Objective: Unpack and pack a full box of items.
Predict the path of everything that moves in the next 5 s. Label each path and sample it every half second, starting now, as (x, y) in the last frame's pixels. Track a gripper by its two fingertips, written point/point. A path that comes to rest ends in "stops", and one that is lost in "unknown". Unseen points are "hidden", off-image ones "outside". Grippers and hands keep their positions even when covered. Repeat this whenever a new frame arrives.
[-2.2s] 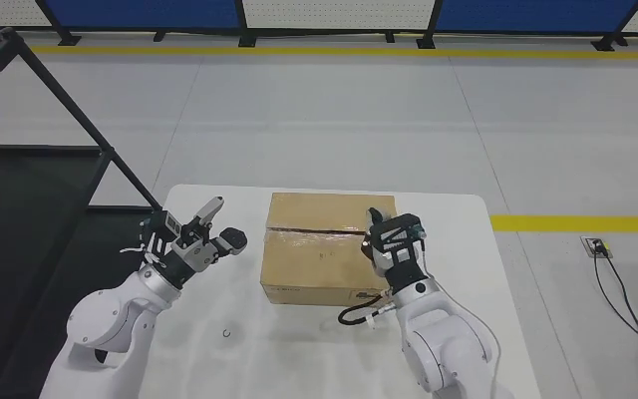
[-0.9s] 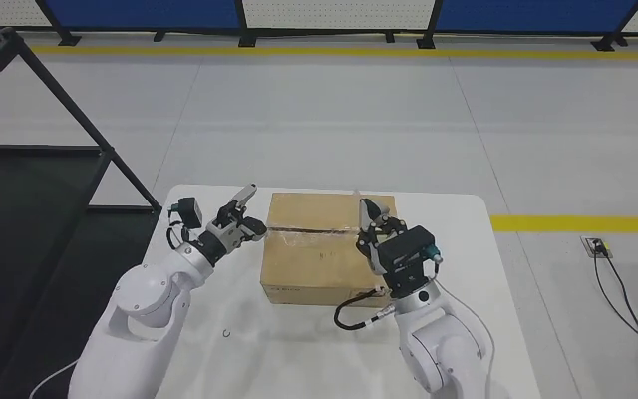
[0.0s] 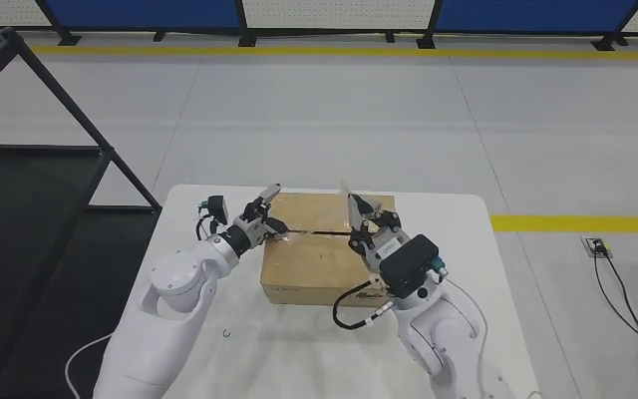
clear tape strip: (314, 220) (318, 219) (325, 220) (329, 224) (333, 228) (337, 231) stops
robot's right gripper: (347, 194)/(348, 193) (355, 190)/(356, 190) (373, 194)/(373, 193) (388, 205)/(389, 205) (401, 211)/(401, 211) (406, 219)/(406, 219) (408, 224)/(409, 224) (409, 227)/(409, 227) (400, 230)/(428, 224) (411, 224)/(456, 220) (400, 219)/(456, 210)

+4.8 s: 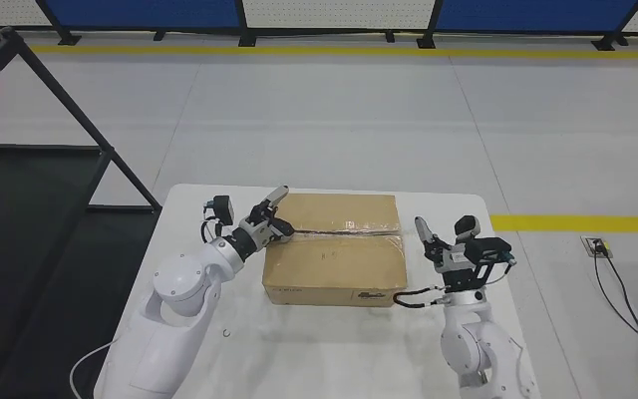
robot's left gripper: (287, 227)/(284, 185) (286, 227)/(283, 186) (283, 227)/(277, 186) (277, 226)/(268, 186) (275, 228)/(264, 188) (276, 229)/(265, 189) (275, 228)/(265, 189) (270, 228)/(257, 189) (247, 227)/(227, 188) (239, 230)/(217, 191) (245, 229)/(224, 190)
robot's right gripper: (413, 219)/(468, 217) (374, 205)/(417, 202) (347, 204)/(384, 212) (339, 194)/(361, 218) (331, 204)/(343, 219) (344, 222)/(344, 223) (346, 232)/(346, 233) (330, 229)/(330, 230) (310, 229)/(310, 229) (289, 230)/(289, 230) (308, 228)/(309, 229)

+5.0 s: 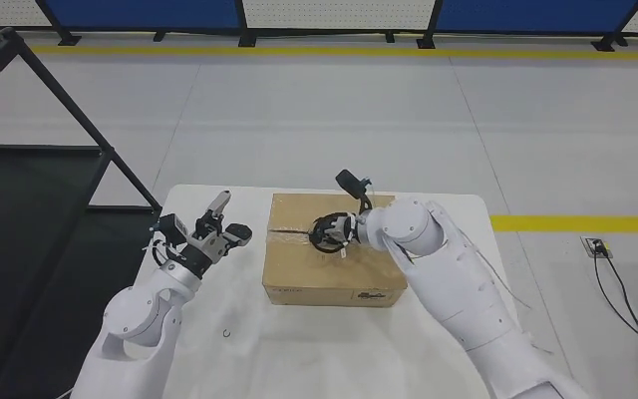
robot's left gripper: (245, 229)/(224, 190) (253, 227)/(235, 188) (255, 227)/(238, 187) (257, 226)/(241, 186) (257, 224)/(242, 185) (256, 224)/(240, 184) (254, 222)/(238, 182) (256, 221)/(240, 180) (248, 222)/(231, 182) (245, 224)/(226, 184) (244, 227)/(224, 188)
robot's right gripper: (308, 228)/(309, 229) (340, 230)/(341, 230) (363, 227)/(364, 227) (393, 223)/(393, 223) (405, 229)/(405, 229) (400, 215)/(400, 215) (385, 225)/(385, 225) (371, 226)/(372, 226) (339, 227)/(339, 228) (310, 229)/(310, 229) (293, 236)/(294, 236)

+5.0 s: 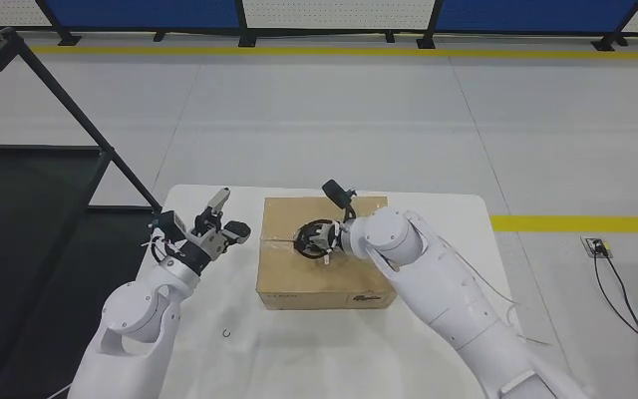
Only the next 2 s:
robot's left gripper: (244, 227)/(224, 188) (249, 231)/(232, 192) (256, 230)/(242, 190) (259, 229)/(246, 189) (259, 227)/(246, 186)
robot's right gripper: (293, 236)/(294, 236) (300, 222)/(300, 222) (379, 227)/(379, 227) (394, 230)/(394, 230) (389, 234)/(389, 234)

